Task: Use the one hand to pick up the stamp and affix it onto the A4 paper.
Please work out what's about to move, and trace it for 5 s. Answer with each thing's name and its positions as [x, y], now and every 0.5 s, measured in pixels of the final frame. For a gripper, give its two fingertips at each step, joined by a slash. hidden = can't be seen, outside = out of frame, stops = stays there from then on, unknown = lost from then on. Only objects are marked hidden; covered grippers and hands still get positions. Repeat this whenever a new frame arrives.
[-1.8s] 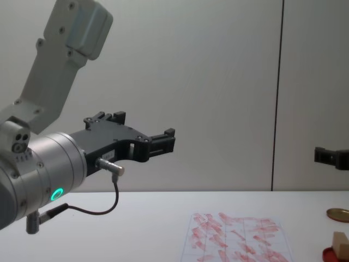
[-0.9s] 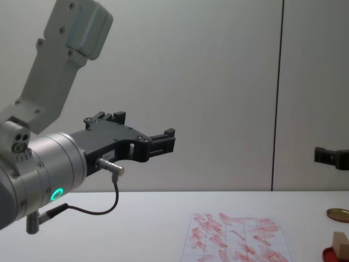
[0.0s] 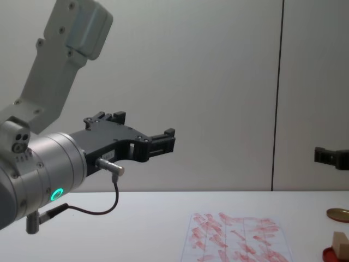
wooden stamp: [341, 246] [341, 246] [341, 246] [341, 246] [341, 246] [342, 246] [341, 245] [337, 237] [318, 224] [285, 228] [281, 239]
right gripper: [318, 153]/[348, 151] [320, 156]/[348, 153] [325, 177]/[348, 174] [326, 203]/[348, 199] [325, 228]/[348, 223] [328, 238]/[347, 234] [332, 240]/[344, 237] [328, 232]/[340, 229] [310, 218]/[322, 215] [277, 223]/[288, 220] [272, 236]/[284, 232]

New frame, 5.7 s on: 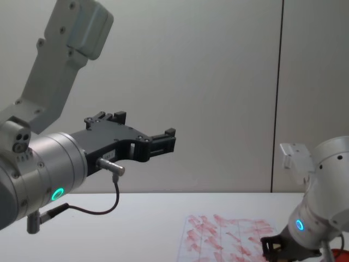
wooden stamp: [274, 256] [273, 259] [272, 261] [274, 247] [281, 208] [307, 208] [333, 208] [343, 228] [342, 235] [342, 242] [343, 247]
right gripper: [266, 254]/[277, 250] [265, 257]/[276, 254] [264, 260]/[275, 257] [265, 245]/[277, 241] [271, 206]/[283, 203] [298, 205]/[309, 202] [324, 205]/[336, 202] [334, 225]/[346, 221] [332, 232]/[344, 228] [331, 236]/[346, 232] [328, 236]/[348, 231]

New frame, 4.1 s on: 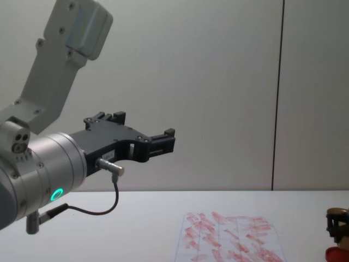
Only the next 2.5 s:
wooden stamp: [342, 237] [343, 243] [343, 247] stops
right gripper: [332, 233]/[344, 230] [331, 237]/[347, 232] [326, 233]/[348, 228] [319, 212]/[348, 207] [318, 183]/[348, 179] [318, 166]/[348, 164]

